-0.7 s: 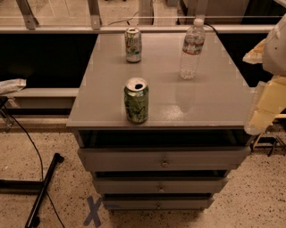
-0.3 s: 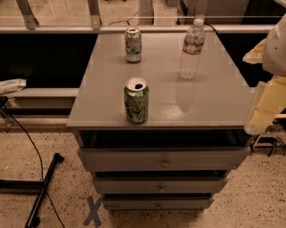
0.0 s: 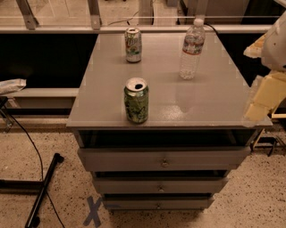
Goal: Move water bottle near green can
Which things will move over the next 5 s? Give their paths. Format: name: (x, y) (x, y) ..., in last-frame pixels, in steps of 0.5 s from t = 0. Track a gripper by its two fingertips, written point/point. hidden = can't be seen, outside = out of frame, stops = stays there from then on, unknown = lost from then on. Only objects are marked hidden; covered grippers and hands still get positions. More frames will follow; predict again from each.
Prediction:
clear plastic water bottle: (192, 50) (192, 50) (192, 50) (192, 50) (192, 50) (192, 50) (192, 50) (192, 51) (197, 53) (198, 55) (195, 57)
robot gripper: (247, 124)/(244, 53) (243, 94)/(258, 29) (228, 78)/(252, 22) (208, 67)/(237, 23) (188, 57)/(222, 24) (181, 56)/(212, 26) (175, 54)/(203, 28) (182, 49)/(190, 37) (186, 50)/(195, 38) (187, 52)/(197, 39) (185, 55)/(194, 41)

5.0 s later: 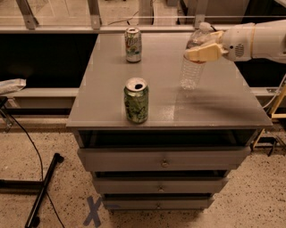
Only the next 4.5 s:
clear plastic water bottle: (195, 57) (190, 70) (183, 81) (176, 88) (168, 90) (166, 91) (164, 91) (163, 89) (162, 88) (161, 87)
robot gripper: (185, 55)/(194, 41) (180, 67)/(189, 51) (173, 79)/(182, 61) (166, 88)/(175, 68) (160, 91)/(167, 71) (157, 93)/(163, 72) (155, 94)/(161, 73) (155, 98)/(156, 68) (162, 104)/(160, 59) (169, 110)/(164, 51)

